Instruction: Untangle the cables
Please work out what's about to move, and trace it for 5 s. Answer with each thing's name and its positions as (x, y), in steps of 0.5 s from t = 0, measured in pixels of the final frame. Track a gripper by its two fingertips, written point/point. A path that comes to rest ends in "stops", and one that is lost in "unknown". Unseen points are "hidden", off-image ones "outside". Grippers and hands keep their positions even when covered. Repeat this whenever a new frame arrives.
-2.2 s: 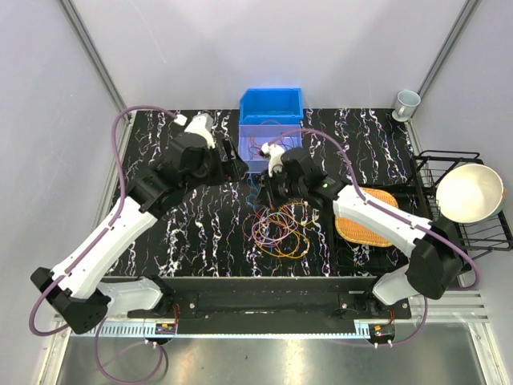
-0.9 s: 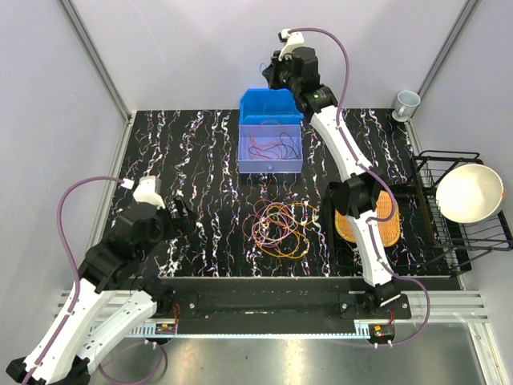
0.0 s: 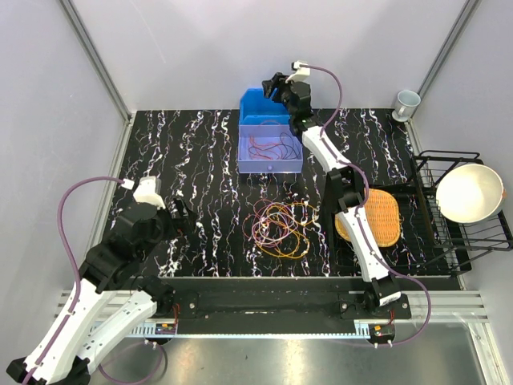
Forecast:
white cable: (271, 228) (271, 228) (271, 228) (271, 228) (271, 228) (271, 228) (271, 228) (271, 215) (272, 201) (271, 205) (271, 219)
robot's left gripper: (168, 217)/(196, 214) (167, 217)/(195, 214) (166, 217)/(194, 214) (184, 219)/(210, 217) (218, 215)/(240, 215) (245, 220)/(260, 222) (249, 225)/(260, 227) (256, 227)/(256, 227) (255, 207)/(255, 207) (230, 203)/(255, 206) (242, 215)/(260, 219)
robot's right gripper: (264, 83)/(277, 84) (267, 80)/(281, 88) (274, 95)/(292, 107) (292, 130)/(313, 139) (294, 179)/(312, 186) (292, 191)/(310, 197) (290, 197)/(308, 202) (289, 200)/(307, 205) stops

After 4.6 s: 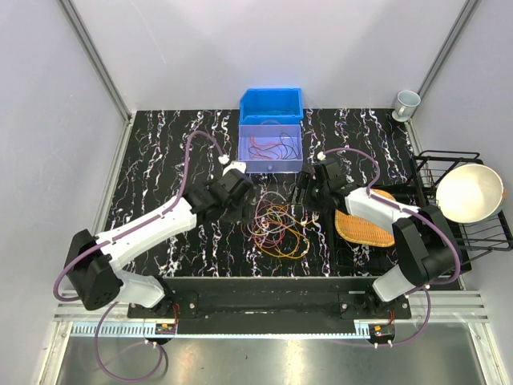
white cable: (270, 215) (271, 220) (271, 221) (271, 221) (271, 223) (275, 210) (267, 194) (258, 200) (262, 198) (253, 204) (255, 211)
robot's left gripper: (225, 212)/(249, 216) (249, 220)/(267, 225) (268, 227)/(280, 233) (274, 230)/(280, 233) (277, 232)/(278, 232) (281, 218)/(281, 218) (259, 183)/(259, 183) (258, 201)/(258, 201) (266, 196)/(266, 196) (255, 190)/(255, 190) (261, 188)/(261, 188)
robot's right gripper: (289, 202)/(306, 207) (289, 202)/(306, 207) (287, 202)/(305, 207) (288, 203)/(305, 208) (289, 206)/(307, 211) (287, 203)/(304, 208) (288, 160)/(305, 165) (277, 168)/(285, 178) (268, 173)/(272, 182) (286, 169)/(295, 176) (264, 183)/(273, 190)

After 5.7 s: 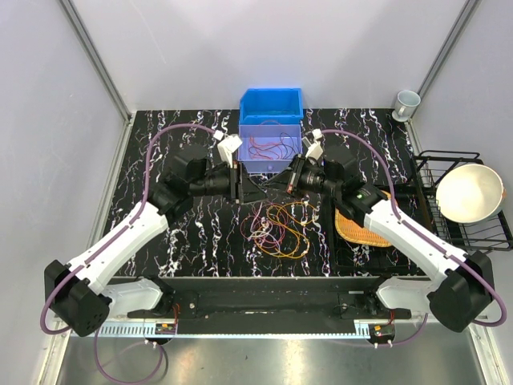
white cable: (260, 217) (263, 207) (266, 200) (267, 199) (269, 193) (272, 185) (272, 184) (275, 182) (277, 181) (279, 178) (282, 172)
robot's left gripper: (264, 195)/(269, 196) (239, 209)/(256, 215) (245, 215)/(265, 225) (252, 218)/(266, 225) (251, 211)/(273, 221) (233, 210)/(256, 218) (252, 207)/(274, 219) (275, 208)/(275, 208) (252, 194)/(252, 194) (248, 205)/(271, 218) (273, 201)/(286, 209)
robot's right gripper: (263, 185)/(263, 185) (267, 164)/(267, 164) (267, 165)/(267, 165) (266, 165)/(266, 165) (270, 155)/(270, 155) (278, 147)/(278, 147) (275, 146)/(275, 146) (275, 147)/(275, 147) (287, 140)/(287, 140) (287, 133)/(287, 133) (286, 133)/(286, 133)

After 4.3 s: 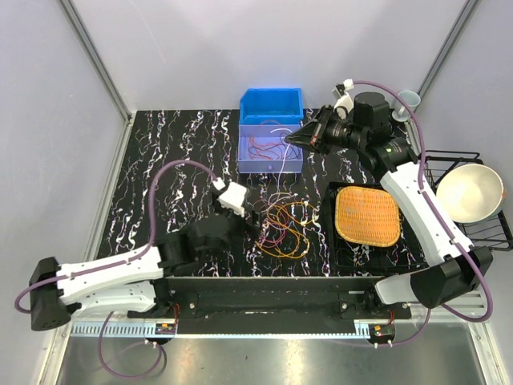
white cable: (277, 180) (281, 174) (284, 170) (274, 152) (257, 165) (263, 133) (273, 103) (274, 96) (270, 98) (258, 109) (256, 111)
robot's left gripper: (240, 201)/(264, 213) (260, 204)/(282, 217) (288, 197)/(288, 197) (265, 184)/(265, 184) (249, 158)/(249, 158) (260, 119)/(260, 119) (264, 88)/(264, 88) (261, 84)/(261, 84) (257, 89)/(273, 83) (254, 99)/(272, 91) (250, 89)/(264, 82)
robot's right gripper: (287, 139)/(287, 139) (286, 132)/(286, 132) (287, 131)/(287, 131) (296, 123)/(302, 130) (301, 152)/(314, 164) (306, 188)/(319, 197) (301, 201)/(312, 207) (297, 201)/(307, 207) (296, 200)/(306, 206) (295, 201)/(305, 206) (291, 199)/(302, 204)

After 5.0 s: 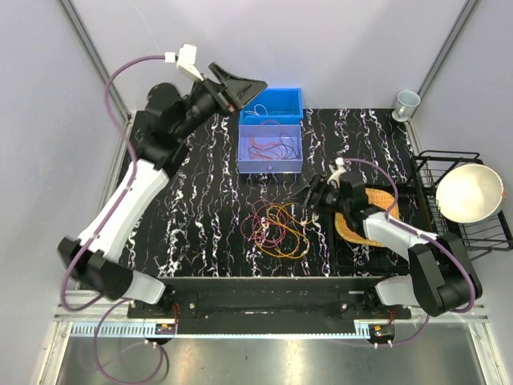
pink cable: (264, 225) (264, 225) (264, 225) (264, 225) (264, 225) (264, 225) (263, 224) (253, 201) (242, 164) (250, 218) (254, 219)
orange cable: (285, 230) (285, 230) (285, 230) (282, 229) (281, 229) (281, 229) (280, 228) (265, 208) (255, 181) (268, 214) (265, 212)
robot's left gripper: (250, 89)/(264, 82) (229, 108)/(222, 104) (235, 109)/(219, 99) (227, 138)/(226, 130) (210, 169)/(224, 162) (202, 193)/(222, 187) (202, 199)/(222, 193) (199, 205)/(219, 199) (196, 208)/(216, 202) (210, 216)/(227, 210) (234, 221)/(249, 215)
robot's right gripper: (291, 199)/(302, 204) (265, 199)/(281, 203) (260, 210)/(276, 214) (258, 210)/(272, 213) (261, 209)/(274, 211) (260, 212)/(268, 212) (265, 214)/(265, 214) (240, 160)/(240, 160) (245, 176)/(245, 176) (245, 184)/(245, 184) (244, 185)/(244, 185)

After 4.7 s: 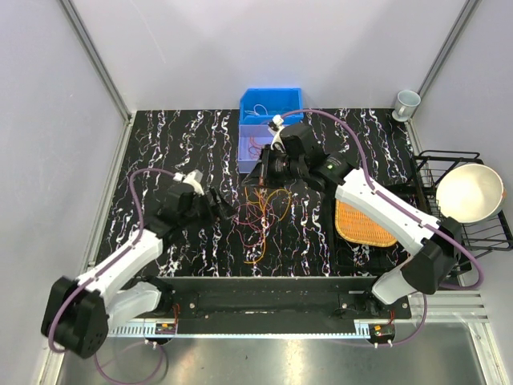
pink cable: (253, 219) (254, 219) (254, 220) (241, 205) (211, 184) (197, 195) (200, 199) (210, 204) (221, 198) (224, 171) (224, 158)
orange cable: (265, 211) (265, 212) (265, 213) (266, 206) (270, 194) (281, 197) (301, 204) (309, 212) (300, 219) (290, 222) (290, 222)
robot's left gripper: (220, 218)/(236, 212) (240, 218)/(254, 212) (250, 212)/(257, 208) (234, 196)/(234, 196) (159, 180)/(159, 180) (133, 192)/(133, 192) (115, 197)/(115, 197) (129, 188)/(129, 188) (191, 164)/(191, 164) (211, 121)/(211, 121) (206, 94)/(206, 94)
robot's right gripper: (244, 184)/(244, 184) (245, 186)/(245, 186) (247, 187)/(247, 187) (271, 178)/(271, 178) (296, 177)/(296, 177) (324, 181)/(324, 181) (349, 186)/(349, 186) (362, 181)/(362, 181) (308, 185)/(323, 190) (264, 195)/(277, 194) (248, 199)/(260, 197)

